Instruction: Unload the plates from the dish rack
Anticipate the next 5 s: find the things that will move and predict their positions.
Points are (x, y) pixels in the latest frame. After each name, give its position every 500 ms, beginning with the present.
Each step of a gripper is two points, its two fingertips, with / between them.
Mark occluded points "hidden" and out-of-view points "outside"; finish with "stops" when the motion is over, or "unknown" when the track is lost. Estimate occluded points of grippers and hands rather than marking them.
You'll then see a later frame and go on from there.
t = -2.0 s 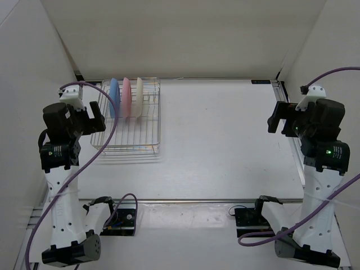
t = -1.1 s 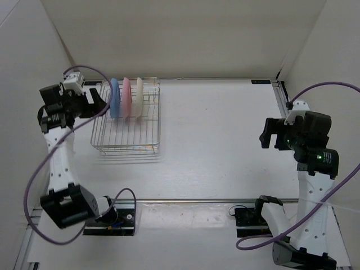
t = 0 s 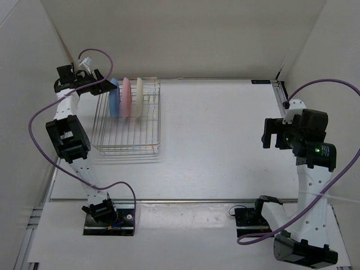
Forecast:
blue plate: (114, 98) (114, 97) (114, 93) (113, 86) (113, 76) (160, 98) (191, 119) (206, 123) (208, 123) (208, 122) (214, 116)
robot's left gripper: (112, 89)/(116, 87) (113, 86)/(114, 85) (114, 87)/(114, 86) (109, 81)/(109, 81) (103, 63)/(104, 63) (170, 104)/(171, 105) (197, 142)/(197, 143) (210, 149)/(210, 150) (213, 147)/(213, 148) (212, 143)/(212, 145) (207, 119)/(211, 141)
robot's right gripper: (263, 138)/(287, 137) (264, 138)/(287, 137) (264, 138)/(287, 137) (262, 140)/(286, 139) (262, 139)/(285, 139) (263, 103)/(285, 99) (239, 99)/(255, 93) (220, 113)/(233, 106) (222, 117)/(225, 115) (225, 113)/(225, 113) (228, 109)/(228, 109)

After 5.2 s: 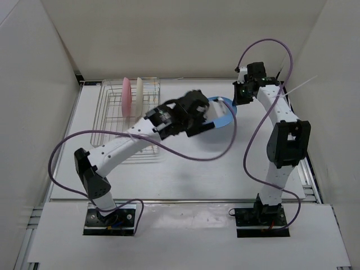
pink plate: (127, 97) (127, 97) (127, 97) (127, 97) (127, 97) (127, 97) (126, 97) (125, 95) (126, 83) (147, 90) (185, 114)
robot's left gripper: (186, 103)/(195, 124) (121, 84)/(140, 95) (114, 88)/(133, 95) (103, 88)/(119, 90) (113, 98)/(121, 95) (117, 97)/(123, 94) (127, 97)/(128, 97) (126, 95)/(126, 95) (124, 84)/(124, 84) (162, 108)/(162, 110) (179, 141)/(179, 142)
robot's right gripper: (233, 104)/(233, 104) (232, 108)/(232, 108) (228, 111)/(241, 110) (235, 92)/(250, 90) (241, 106)/(256, 101) (241, 107)/(256, 102) (241, 108)/(256, 104) (240, 110)/(256, 105) (241, 109)/(257, 105) (239, 100)/(254, 96) (228, 102)/(241, 95)

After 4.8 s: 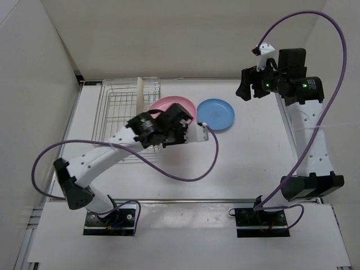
pink plate: (172, 114) (195, 114) (203, 116) (204, 117) (207, 119) (215, 117) (214, 108) (214, 105) (215, 106) (214, 110) (214, 112)
robot's left gripper: (173, 135)/(173, 136) (192, 138)/(192, 139) (199, 139)/(199, 141) (201, 141)/(200, 143) (205, 121)/(203, 143) (178, 87)/(185, 110) (103, 86)/(124, 99) (97, 101)/(119, 107) (100, 102)/(121, 108) (102, 101)/(122, 108) (103, 102)/(124, 108)
robot's right gripper: (237, 93)/(251, 87) (219, 113)/(230, 107) (219, 114)/(226, 109) (224, 110)/(224, 110) (226, 110)/(226, 110) (234, 105)/(234, 105) (233, 99)/(233, 99) (233, 100)/(233, 100) (233, 99)/(233, 99) (233, 102)/(233, 102) (231, 103)/(236, 102)

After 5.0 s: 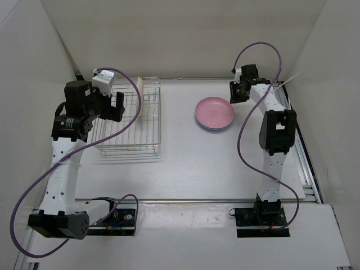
cream plate: (139, 97) (139, 97) (139, 97) (139, 97) (139, 97) (139, 94) (142, 82) (170, 127) (198, 126) (202, 127) (209, 119)
robot's left gripper: (103, 102)/(124, 108) (112, 100)/(129, 104) (128, 100)/(138, 102) (132, 96)/(139, 97) (140, 97)/(141, 97) (141, 97)/(141, 97) (152, 93)/(153, 93) (164, 152)/(164, 152) (190, 149)/(189, 149) (193, 149)/(192, 150) (189, 89)/(194, 112)
robot's right gripper: (231, 103)/(235, 102) (232, 95)/(244, 93) (240, 107)/(253, 103) (239, 110)/(252, 106) (240, 112)/(253, 108) (240, 114)/(252, 111) (246, 97)/(259, 95) (225, 103)/(236, 97) (213, 116)/(221, 109) (218, 112)/(218, 112) (222, 110)/(222, 110)

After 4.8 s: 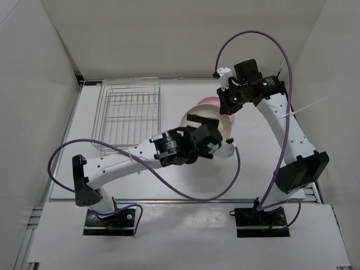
cream plate: (206, 124) (215, 107) (215, 104) (214, 106) (212, 109) (213, 110) stops
robot's left gripper: (196, 116)/(193, 137) (110, 65)/(129, 82) (96, 88)/(118, 101) (95, 87)/(119, 99) (94, 85)/(118, 97) (95, 86)/(119, 98) (95, 86)/(119, 98) (95, 87)/(119, 99) (91, 103)/(114, 109) (84, 113)/(105, 110) (83, 115)/(104, 112)
robot's right gripper: (221, 112)/(221, 112) (233, 98)/(233, 98) (235, 96)/(235, 96) (233, 101)/(233, 101) (230, 106)/(230, 106) (230, 106)/(230, 106) (232, 106)/(235, 106) (228, 106)/(238, 106) (247, 96)/(264, 98) (277, 122)/(303, 125) (276, 129)/(301, 134)

